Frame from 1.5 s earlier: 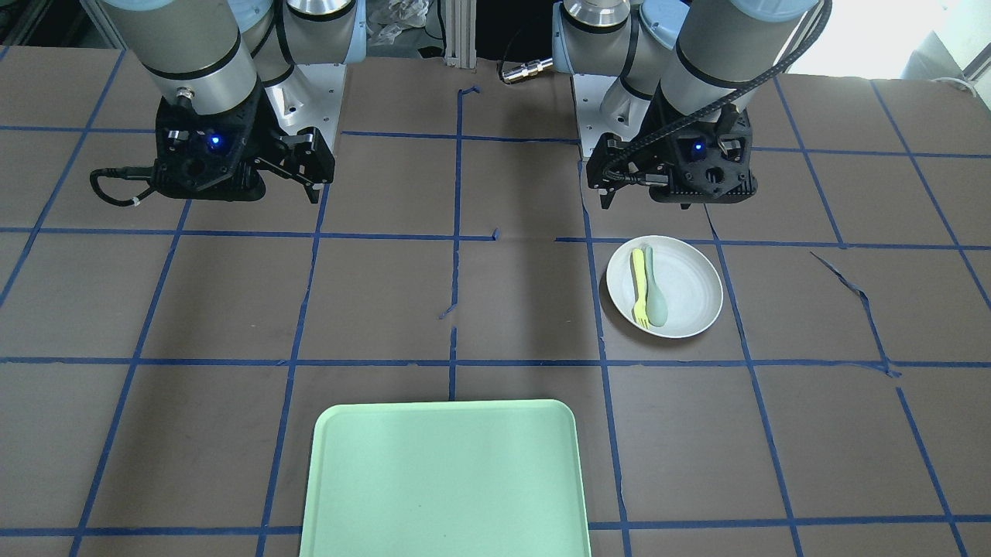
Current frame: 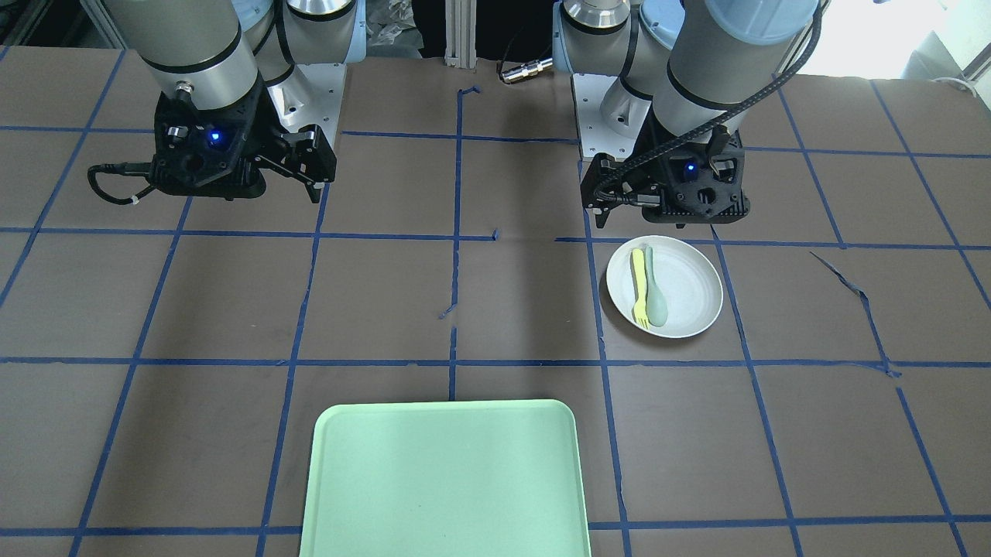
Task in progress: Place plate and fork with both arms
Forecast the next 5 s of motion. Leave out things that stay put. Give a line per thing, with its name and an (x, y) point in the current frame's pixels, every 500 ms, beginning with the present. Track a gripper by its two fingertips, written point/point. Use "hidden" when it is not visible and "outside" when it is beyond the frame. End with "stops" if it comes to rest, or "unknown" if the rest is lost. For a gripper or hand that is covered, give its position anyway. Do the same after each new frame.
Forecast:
white round plate: (664, 286) (664, 286) (664, 286) (664, 286) (664, 286) (664, 286) (664, 286) (667, 288) (672, 292) (681, 311) (622, 364)
yellow plastic fork: (639, 288) (639, 288) (639, 288) (639, 288) (639, 288) (639, 288) (639, 288) (641, 290) (646, 295) (654, 314) (596, 368)
pale green spoon: (655, 288) (655, 288) (655, 288) (655, 288) (655, 288) (655, 288) (655, 288) (657, 290) (661, 294) (671, 310) (614, 360)
robot's left gripper: (673, 223)/(600, 224) (669, 223)/(597, 223) (668, 223)/(597, 223) (698, 233)/(628, 235) (781, 275)/(723, 275) (774, 296)/(727, 290) (743, 297)/(705, 290) (727, 296)/(702, 290) (719, 296)/(717, 295) (742, 307)/(740, 306) (697, 365)/(695, 365)
robot's right gripper: (316, 200)/(239, 197) (316, 200)/(238, 197) (315, 201)/(238, 198) (318, 210)/(240, 207) (320, 218)/(244, 215) (320, 218)/(244, 215) (321, 220)/(246, 217) (323, 222)/(247, 219) (319, 222)/(243, 219) stops

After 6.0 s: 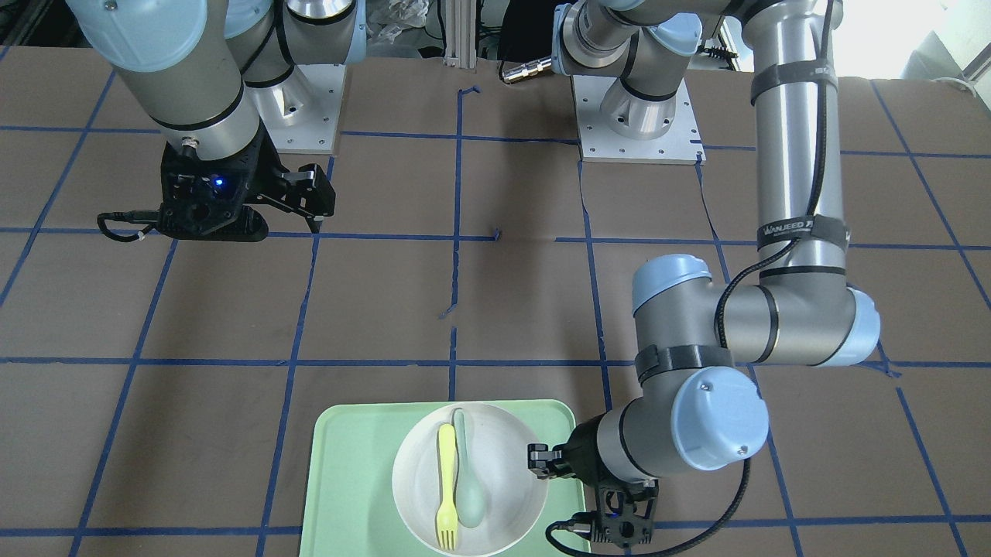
white round plate: (469, 480) (458, 480) (446, 480) (435, 480) stops
yellow plastic fork: (446, 486) (435, 486) (424, 486) (413, 486) stops
pale green spoon: (468, 470) (456, 471) (445, 471) (434, 472) stops
robot's left gripper: (523, 475)/(521, 474) (505, 475)/(502, 475) (572, 466)/(519, 460) (664, 405)/(600, 398) (676, 388)/(613, 381) stops
robot's right gripper: (316, 230)/(241, 228) (317, 237)/(242, 234) (319, 317)/(242, 315) (355, 433)/(304, 434) (411, 475)/(378, 478) (429, 471)/(400, 474) (429, 468)/(402, 472) (417, 465)/(393, 468) stops

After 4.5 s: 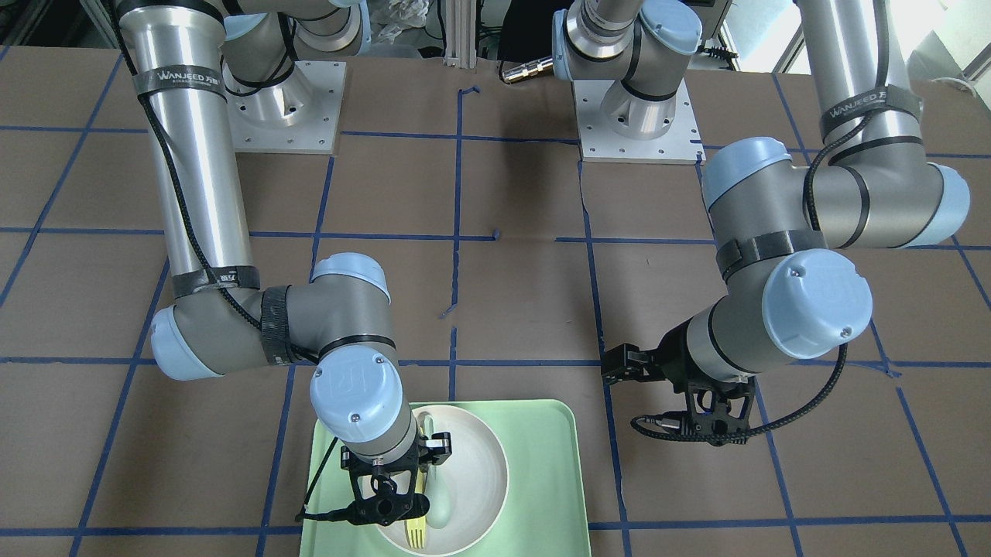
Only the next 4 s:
yellow plastic fork: (417, 486) (414, 486) (410, 487) (407, 487) (385, 491) (362, 495) (345, 498) (337, 498) (333, 498)
robot's left gripper: (671, 385)/(609, 378) (671, 385)/(610, 378) (671, 385)/(610, 378) (671, 385)/(610, 378) (672, 385)/(610, 378) (668, 384)/(606, 377) (666, 384)/(605, 376) (671, 379)/(608, 371) (696, 324)/(627, 321)
robot's right gripper: (422, 465)/(393, 468) (423, 466)/(393, 470) (421, 466)/(394, 469) (410, 466)/(404, 467) (381, 477)/(374, 478) (352, 480)/(346, 481) (357, 473)/(341, 475) (357, 443)/(296, 449) (322, 323)/(244, 327)

